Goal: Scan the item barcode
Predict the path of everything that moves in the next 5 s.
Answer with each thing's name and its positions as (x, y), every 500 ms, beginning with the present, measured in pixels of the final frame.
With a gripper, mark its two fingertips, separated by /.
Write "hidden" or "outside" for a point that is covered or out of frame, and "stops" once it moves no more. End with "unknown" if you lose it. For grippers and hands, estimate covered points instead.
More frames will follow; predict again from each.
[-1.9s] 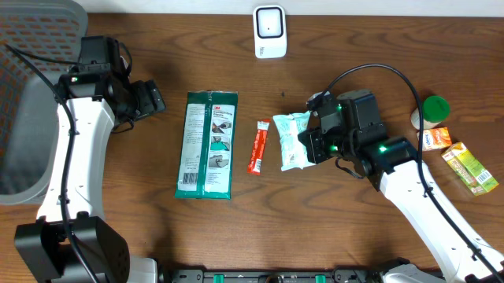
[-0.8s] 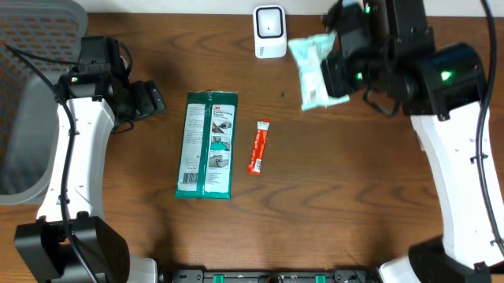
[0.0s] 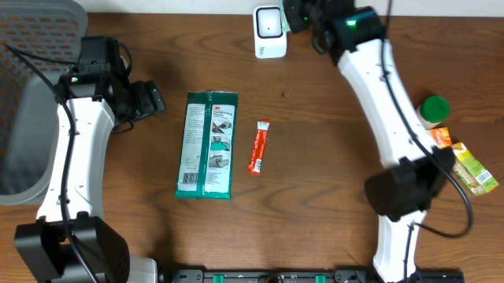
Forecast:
mint green wipes packet: (296, 11) hidden (269, 11) (286, 8) (290, 23) (286, 54) (287, 91) (288, 105) (292, 109) (300, 114) (304, 114)
right gripper: (291, 14)/(298, 16) (269, 5)/(275, 6) (262, 10)/(267, 14) (276, 6)/(281, 9) (281, 21)/(287, 24) (283, 50)/(289, 53) (297, 83)/(302, 88) (294, 99)/(302, 112) (300, 109)/(308, 122) (324, 113)/(329, 126) (331, 111)/(336, 124)

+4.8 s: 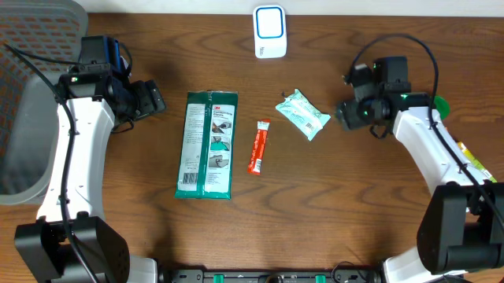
mint green wipes packet: (303, 115) (304, 114) (312, 115) (330, 121) (348, 126) (376, 134) (386, 130) stops
right gripper: (339, 111)/(343, 126) (322, 111)/(327, 122) (317, 114)/(322, 121) (328, 119)/(334, 123) (338, 124)/(347, 126) (360, 132)/(370, 132) (373, 134)/(384, 133) (339, 127)/(346, 114) (282, 119)/(291, 104) (245, 128)/(249, 113) (236, 139)/(250, 127)

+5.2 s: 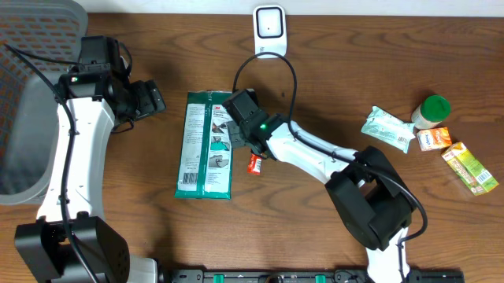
red stick sachet: (258, 147) (258, 147) (258, 147) (264, 156) (270, 164) stops
right gripper: (239, 142)/(261, 134) (247, 143)/(266, 137) (247, 141)/(265, 137) (261, 153)/(279, 148) (275, 164)/(292, 160) (272, 158)/(288, 152) (270, 162)/(285, 155) (269, 171)/(283, 161) (269, 168)/(282, 160) (269, 168)/(281, 159) (263, 173)/(277, 163)

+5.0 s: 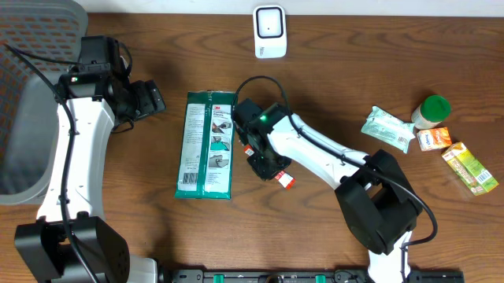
red stick sachet: (269, 166) (269, 166) (269, 166) (270, 166) (271, 165) (272, 166) (272, 167) (272, 167) (269, 167) (272, 150) (275, 148)
right gripper: (263, 173)/(277, 163) (265, 175)/(278, 165) (266, 177)/(279, 167) (268, 179)/(280, 169) (270, 179)/(281, 170) (270, 179)/(281, 169) (269, 178)/(281, 168) (271, 178)/(281, 170) (272, 179)/(280, 172) (277, 162)/(283, 153) (281, 152)/(287, 145)

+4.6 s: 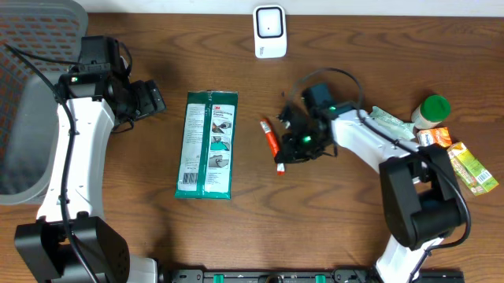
red stick sachet: (272, 146) (276, 148) (279, 150) (280, 152) (281, 151) (283, 150) (286, 150) (291, 151) (295, 151) stops
right gripper: (278, 158)/(283, 149) (282, 151)/(288, 144) (286, 144)/(292, 138) (281, 145)/(290, 143) (274, 152)/(287, 154) (280, 151)/(291, 153) (282, 153)/(292, 155) (290, 152)/(300, 154) (302, 151)/(312, 153) (300, 162)/(310, 161) (297, 165)/(306, 163)

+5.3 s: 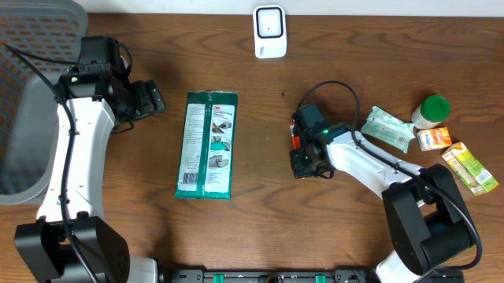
red stick sachet: (297, 149) hidden (314, 148) (308, 150) (305, 151) (305, 151) (305, 151) (305, 151) (305, 151) (303, 149) (307, 138)
right gripper: (296, 166)/(304, 164) (305, 170)/(313, 167) (291, 173)/(299, 169) (277, 180)/(288, 174) (285, 168)/(300, 162) (295, 159)/(312, 155) (294, 158)/(318, 153) (288, 159)/(330, 153) (295, 157)/(315, 154) (299, 159)/(309, 157) (304, 148)/(312, 146)

